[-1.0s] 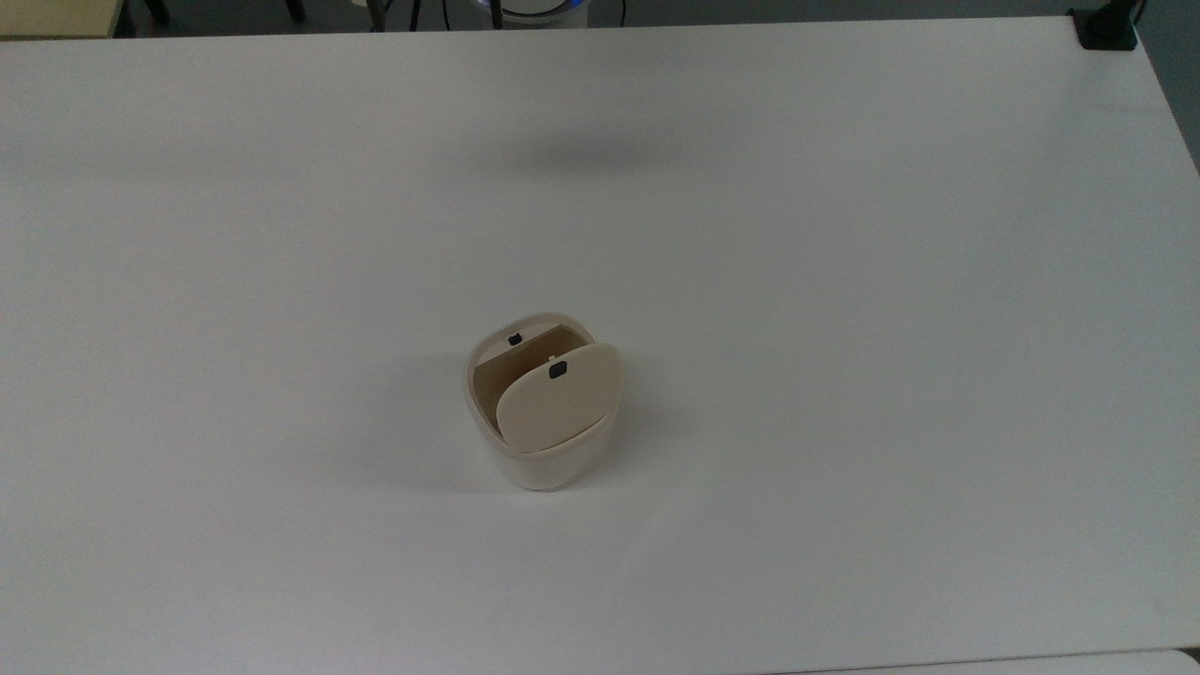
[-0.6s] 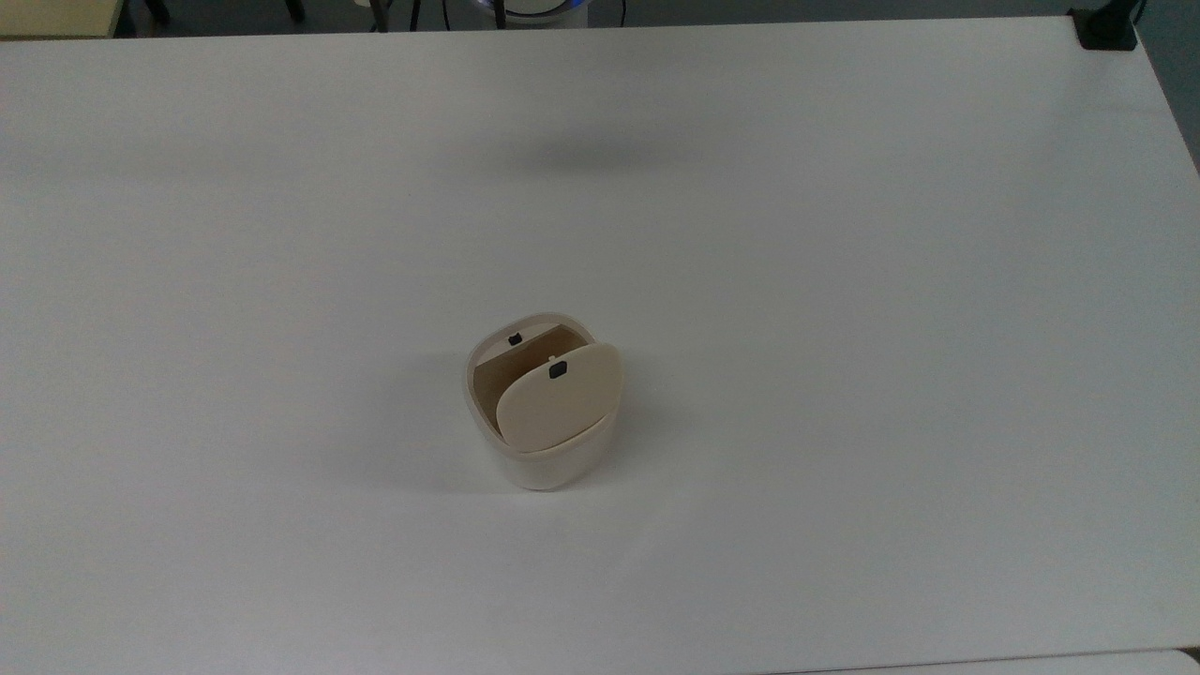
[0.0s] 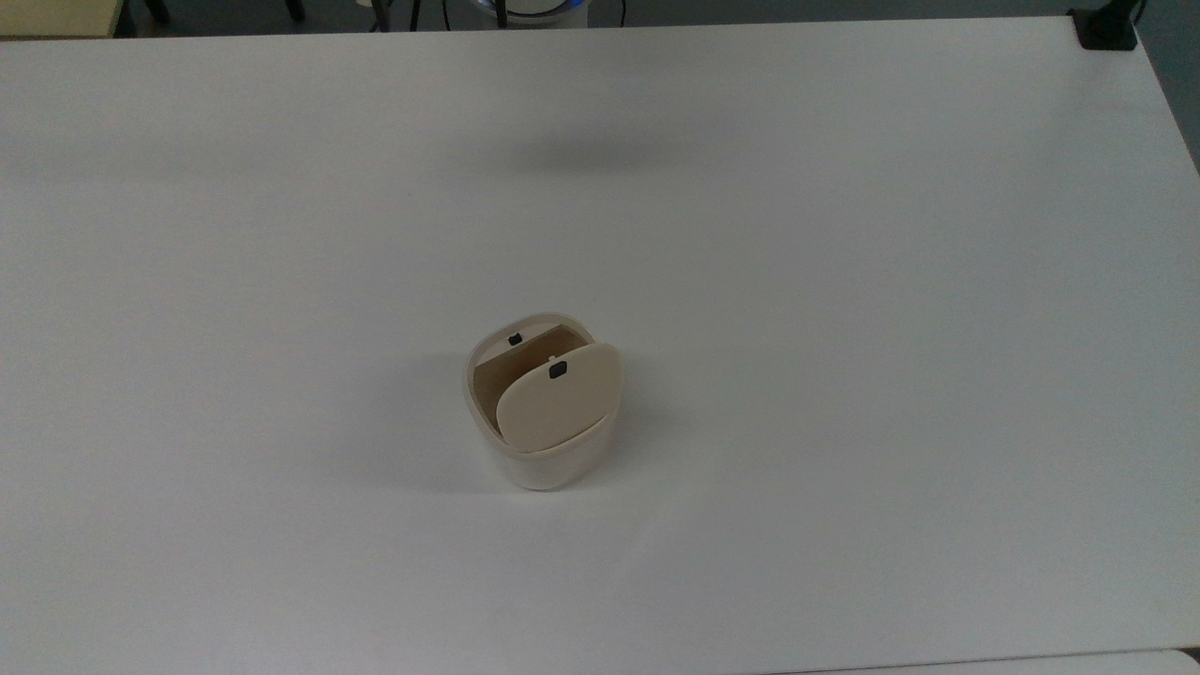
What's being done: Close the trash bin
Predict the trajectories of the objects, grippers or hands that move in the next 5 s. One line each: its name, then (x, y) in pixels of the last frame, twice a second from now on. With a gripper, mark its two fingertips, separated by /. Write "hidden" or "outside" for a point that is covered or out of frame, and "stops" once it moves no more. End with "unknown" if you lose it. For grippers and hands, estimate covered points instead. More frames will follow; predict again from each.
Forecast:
gripper: (394, 33)/(499, 30) (394, 33)/(499, 30) (394, 33)/(499, 30) (392, 33)/(498, 30) (392, 33)/(498, 30) (392, 33)/(498, 30) (380, 36)/(485, 36) (422, 118)/(510, 153) (568, 247)/(574, 250) (589, 330)/(590, 331) (585, 371)/(586, 372)

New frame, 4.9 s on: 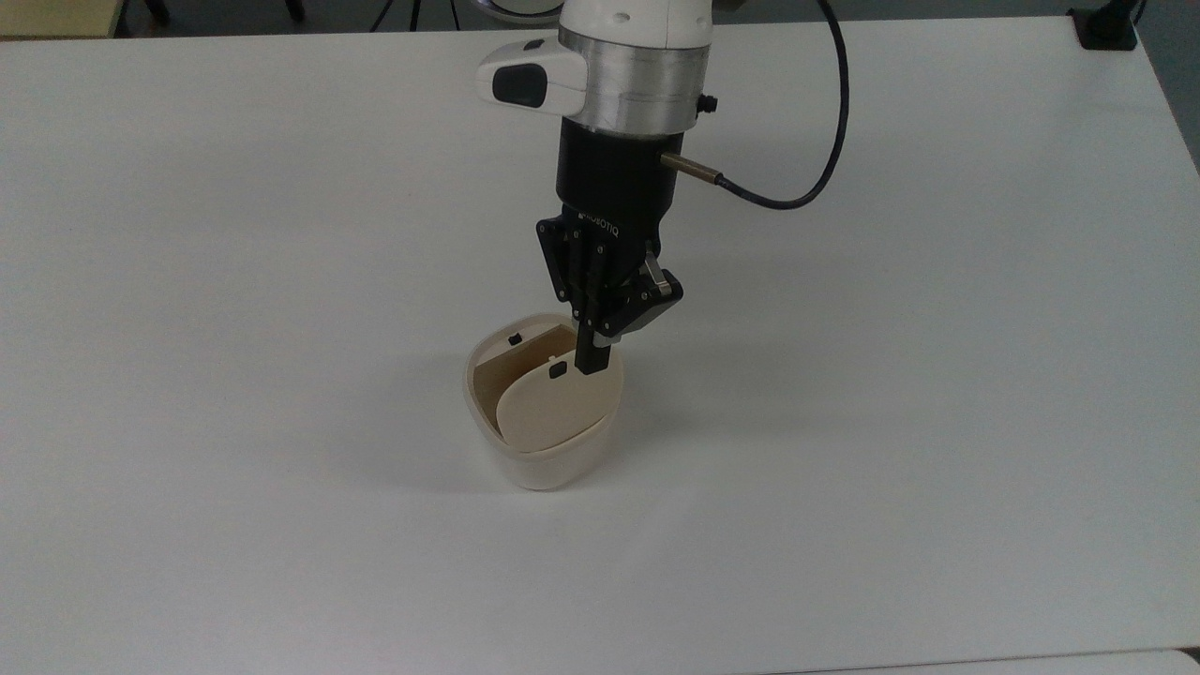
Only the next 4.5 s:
gripper: (588, 369)/(589, 369) (561, 385)/(561, 386) (556, 388)/(557, 388) (549, 371)/(549, 371) (510, 362)/(511, 363) (511, 361)/(511, 362) (510, 358)/(511, 358) (502, 316)/(503, 317) (506, 163)/(511, 166) (459, 41)/(528, 72)

